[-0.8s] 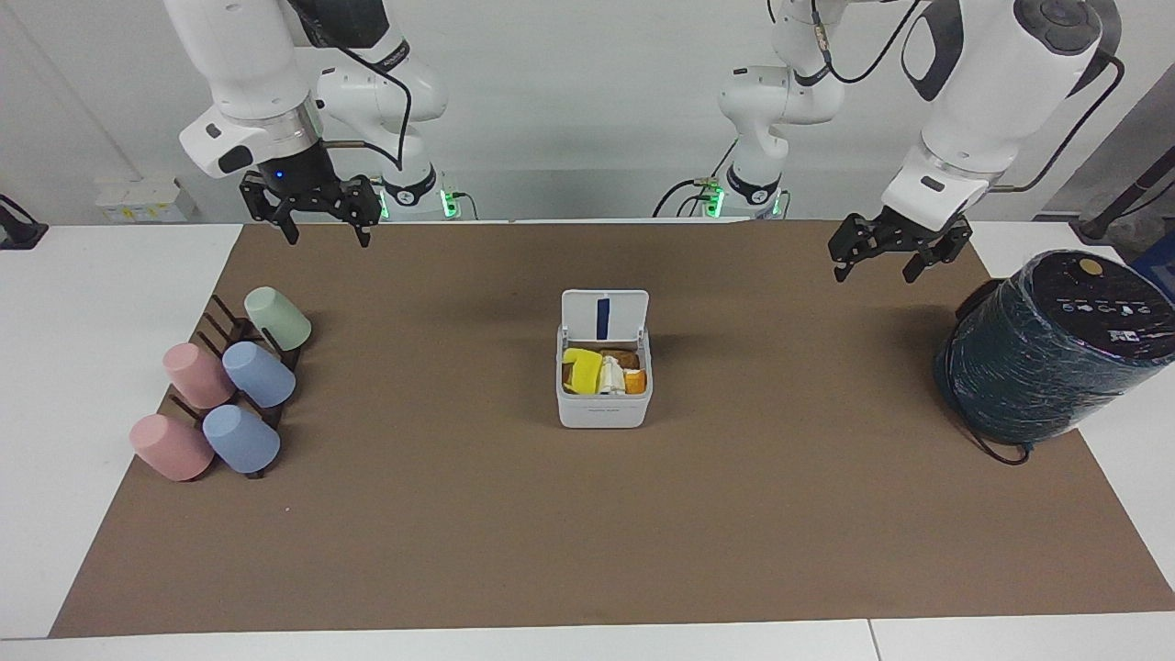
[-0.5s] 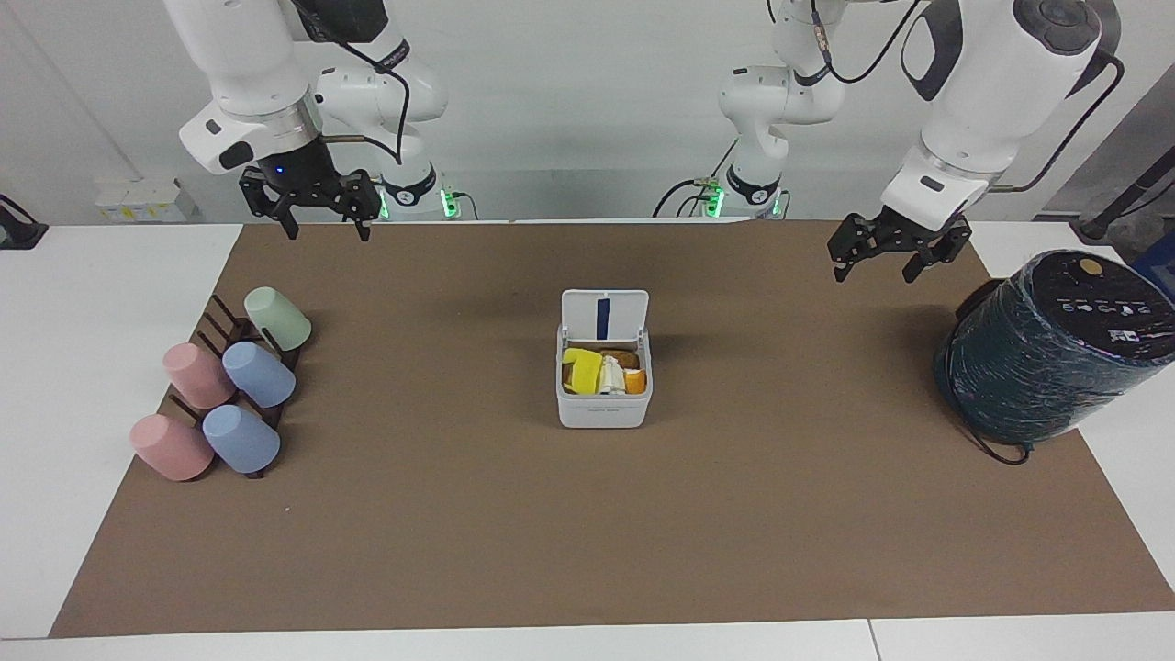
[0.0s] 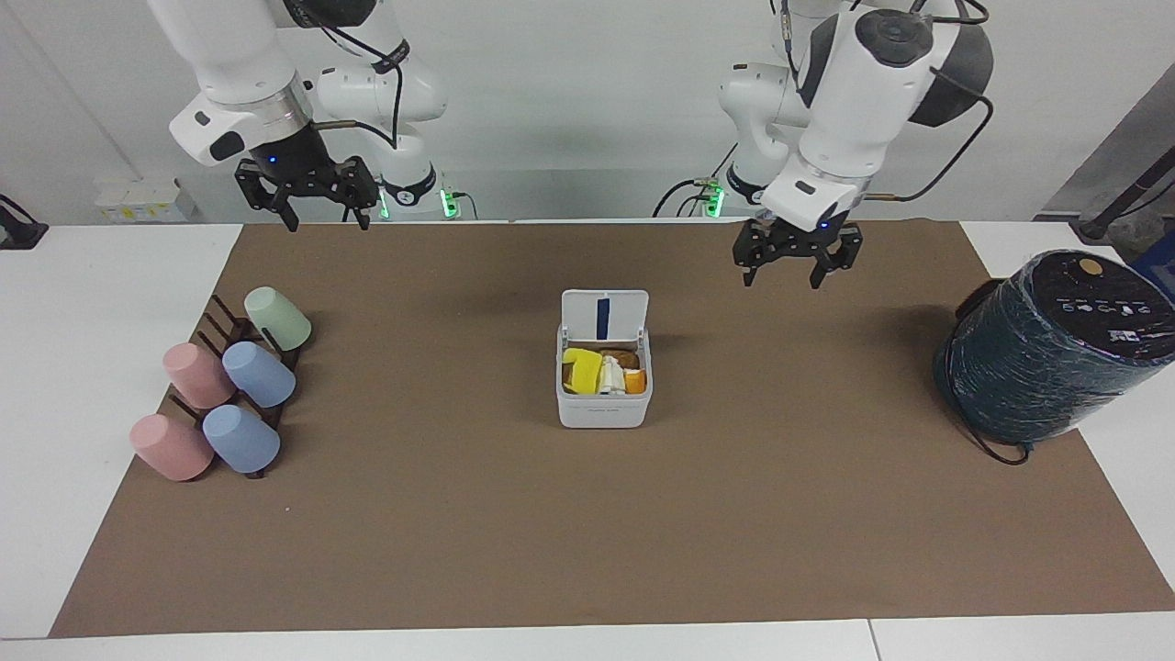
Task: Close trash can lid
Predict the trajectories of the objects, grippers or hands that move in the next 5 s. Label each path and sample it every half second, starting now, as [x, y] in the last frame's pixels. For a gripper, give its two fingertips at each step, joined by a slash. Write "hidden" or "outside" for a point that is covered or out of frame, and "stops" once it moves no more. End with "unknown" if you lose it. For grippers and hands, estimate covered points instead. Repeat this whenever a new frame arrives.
white trash can lid: [604, 316] [604, 316] [604, 316] [604, 323] [604, 340] [604, 352] stops
robot's left gripper: [758, 282]/[820, 284] [688, 263]/[723, 264] [641, 272]/[645, 272] [620, 310]/[624, 311] [610, 345]/[614, 345] [607, 367]/[610, 367] [605, 377]/[609, 377] [604, 380]/[608, 380] [625, 378]/[629, 378] [734, 376]/[740, 376] [851, 365]/[863, 365]

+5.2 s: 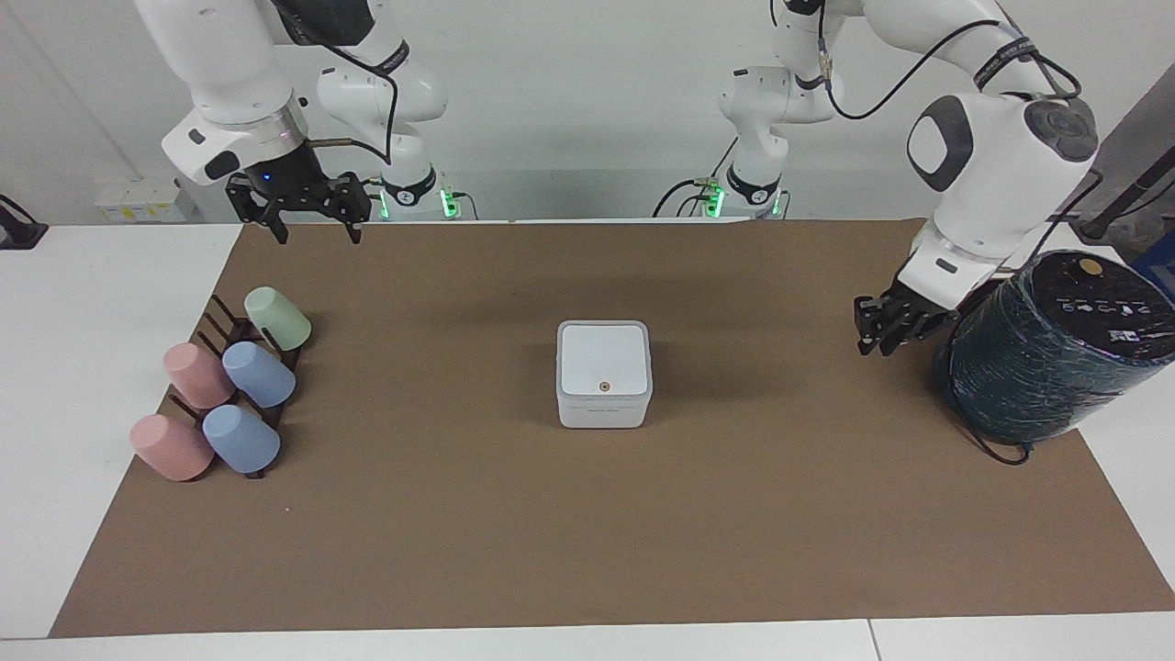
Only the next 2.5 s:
robot's left gripper: [864, 351]/[885, 352] [873, 299]/[934, 301] [873, 292]/[938, 294] [864, 286]/[928, 288] [857, 283]/[921, 285] [854, 282]/[918, 285]

